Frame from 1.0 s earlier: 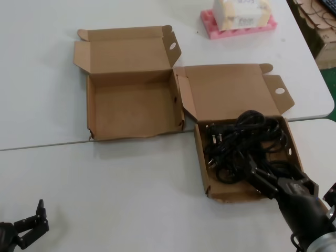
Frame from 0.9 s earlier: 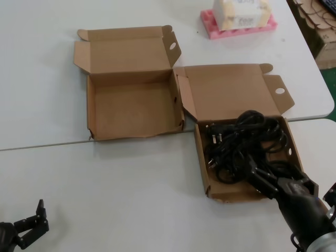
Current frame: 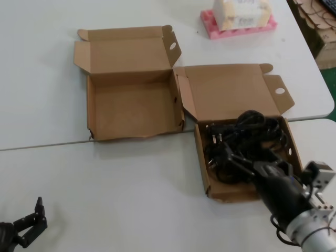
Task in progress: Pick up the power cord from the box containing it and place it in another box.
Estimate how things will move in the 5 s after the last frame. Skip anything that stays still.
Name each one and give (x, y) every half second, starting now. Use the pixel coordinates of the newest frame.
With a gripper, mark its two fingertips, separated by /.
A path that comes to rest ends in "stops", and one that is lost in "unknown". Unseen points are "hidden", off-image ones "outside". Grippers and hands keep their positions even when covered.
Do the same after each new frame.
black bundled power cord: (235, 134) (235, 133) (235, 132) (231, 123) (223, 109) (216, 96) (181, 85) (163, 96) (157, 106) (147, 108) (146, 108)
robot's left gripper: outside/(57, 189) (8, 187)/(51, 186) (21, 183)/(41, 183) (27, 182)/(36, 182) stops
robot's right gripper: (226, 146)/(269, 149) (208, 145)/(252, 132) (211, 137)/(247, 108) (220, 135)/(250, 113) (229, 125)/(246, 113) (223, 101)/(231, 94) (167, 75)/(173, 69) (163, 80)/(170, 75) (141, 84)/(155, 76) (143, 63)/(175, 54) (167, 13)/(221, 10)

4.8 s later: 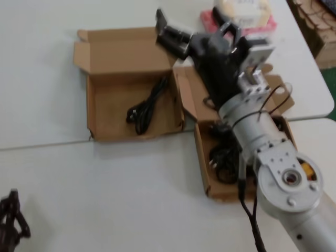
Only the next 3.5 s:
robot's left gripper: (29, 182)/(34, 182) (27, 182)/(36, 182) (21, 183)/(41, 183) (7, 187)/(52, 186) (0, 190)/(56, 189) outside/(58, 190) stops
robot's right gripper: (162, 15)/(211, 11) (175, 32)/(231, 30) (193, 65)/(245, 66) (211, 96)/(260, 99) (228, 124)/(274, 130) (245, 151)/(290, 159) (250, 158)/(295, 167) (250, 158)/(295, 167)

